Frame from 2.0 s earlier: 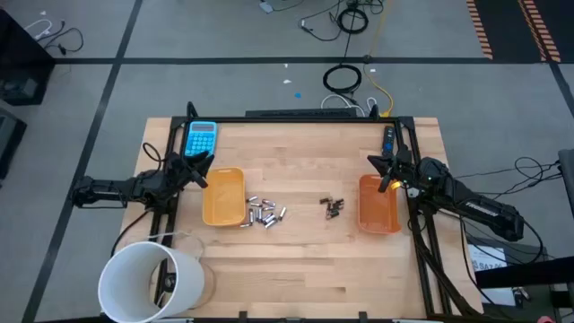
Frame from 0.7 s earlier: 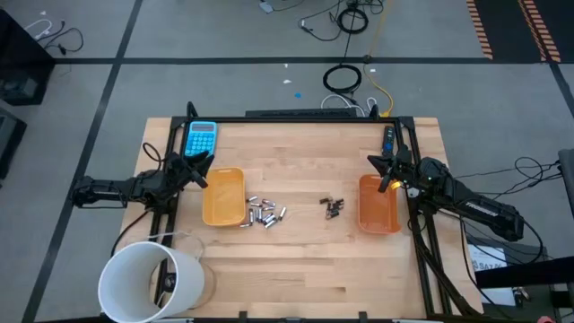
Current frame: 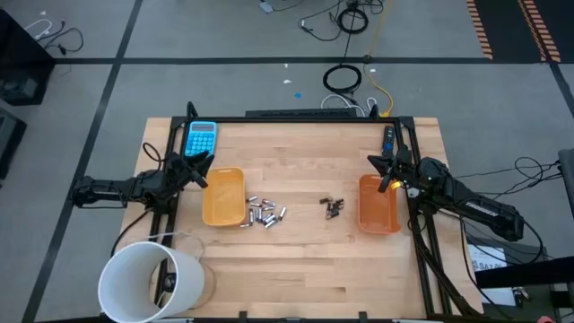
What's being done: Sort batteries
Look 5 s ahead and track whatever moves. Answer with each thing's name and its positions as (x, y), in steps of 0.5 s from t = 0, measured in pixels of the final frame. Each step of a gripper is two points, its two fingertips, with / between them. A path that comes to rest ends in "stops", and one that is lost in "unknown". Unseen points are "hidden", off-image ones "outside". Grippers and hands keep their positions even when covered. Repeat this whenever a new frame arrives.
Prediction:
robot's left gripper: (210, 152)/(215, 156) (210, 152)/(215, 156) (208, 149)/(214, 155) (208, 149)/(214, 155) (220, 160)/(223, 167) (243, 162)/(247, 172) (250, 172)/(253, 182) (271, 176)/(275, 186) (277, 194)/(280, 204) (275, 198)/(279, 209) (277, 199)/(280, 209)
robot's right gripper: (367, 157)/(367, 157) (369, 152)/(369, 152) (370, 151)/(370, 151) (369, 153)/(369, 153) (370, 152)/(370, 152) (370, 152)/(370, 152) (369, 155)/(369, 155) (339, 169)/(339, 169) (319, 195)/(318, 187) (323, 204)/(322, 197) (321, 206)/(319, 199)

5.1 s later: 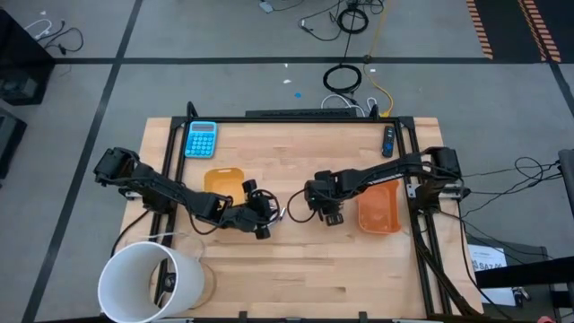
robot's left gripper: (277, 199)/(279, 209) (275, 195)/(278, 206) (274, 197)/(277, 207) (277, 194)/(280, 204) (277, 184)/(280, 193) (277, 186)/(281, 196) stops
robot's right gripper: (322, 207)/(320, 199) (321, 204)/(321, 202) (352, 189)/(352, 187) (357, 209)/(361, 195) (340, 267)/(337, 254) (357, 269)/(356, 256) (356, 269)/(353, 258) (350, 261)/(349, 260) (358, 210)/(358, 209) (371, 215)/(375, 202) (347, 249)/(346, 235)

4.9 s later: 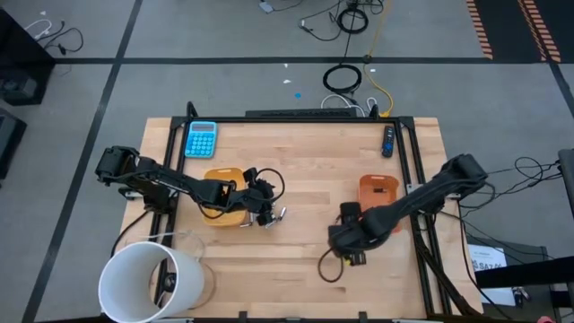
robot's left gripper: (276, 188)/(279, 198) (275, 190)/(278, 200) (275, 190)/(278, 200) (275, 189)/(278, 199) (275, 189)/(278, 199) (277, 190)/(280, 200) (275, 190)/(278, 201) (274, 193)/(277, 203) (274, 193)/(277, 203) (275, 206)/(276, 216) (276, 196)/(279, 210)
robot's right gripper: (345, 244)/(344, 229) (353, 256)/(352, 244) (354, 252)/(353, 242) (356, 235)/(356, 234) (380, 214)/(381, 207) (343, 223)/(342, 212) (337, 219)/(334, 211) (341, 222)/(337, 215) (338, 212)/(338, 212) (378, 195)/(378, 193) (359, 192)/(362, 180)

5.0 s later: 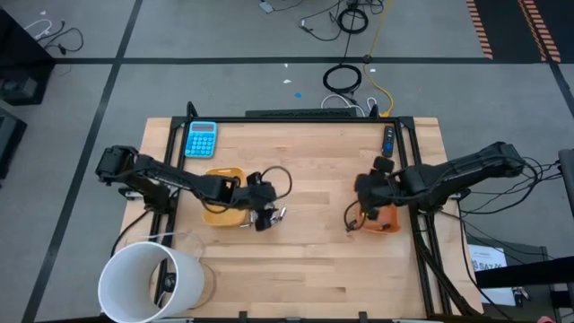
silver battery: (283, 214) hidden hidden hidden hidden hidden hidden hidden hidden (229, 217) (229, 218)
robot's left gripper: (276, 196)/(279, 210) (284, 209)/(287, 220) (282, 209)/(286, 220) (284, 208)/(284, 210) (248, 198)/(249, 201) (244, 195)/(249, 210) (252, 204)/(255, 219) (237, 206)/(239, 220) (267, 198)/(268, 212) (274, 192)/(274, 206) (272, 197)/(272, 203)
robot's right gripper: (359, 192)/(362, 180) (335, 177)/(337, 168) (334, 177)/(336, 167) (333, 176)/(335, 167) (338, 178)/(341, 169) (336, 178)/(339, 169) (336, 178)/(339, 168) (335, 178)/(338, 168) (330, 185)/(332, 175) stops

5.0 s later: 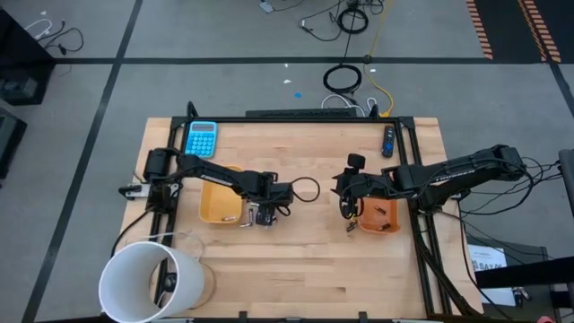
robot's left gripper: (272, 197)/(272, 203) (263, 184)/(264, 186) (240, 186)/(245, 198) (255, 222)/(256, 233) (245, 222)/(246, 232) (250, 221)/(251, 231) (249, 225)/(249, 229) (263, 222)/(263, 223) (228, 198)/(229, 201) (248, 198)/(250, 210) (252, 213)/(250, 222)

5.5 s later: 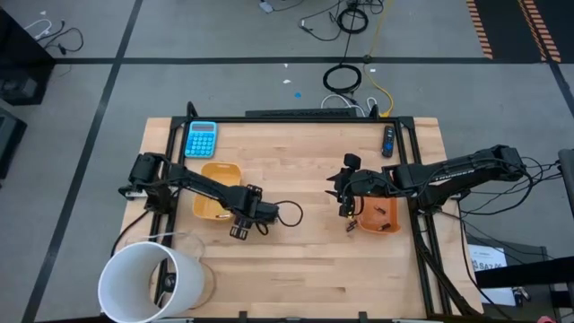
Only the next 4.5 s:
robot's left gripper: (251, 210)/(248, 218) (243, 207)/(242, 209) (228, 189)/(229, 191) (228, 180)/(232, 192) (251, 190)/(254, 201) (254, 188)/(255, 198) (255, 190)/(256, 200) (261, 191)/(262, 202) (256, 199)/(255, 210) (257, 199)/(254, 209)

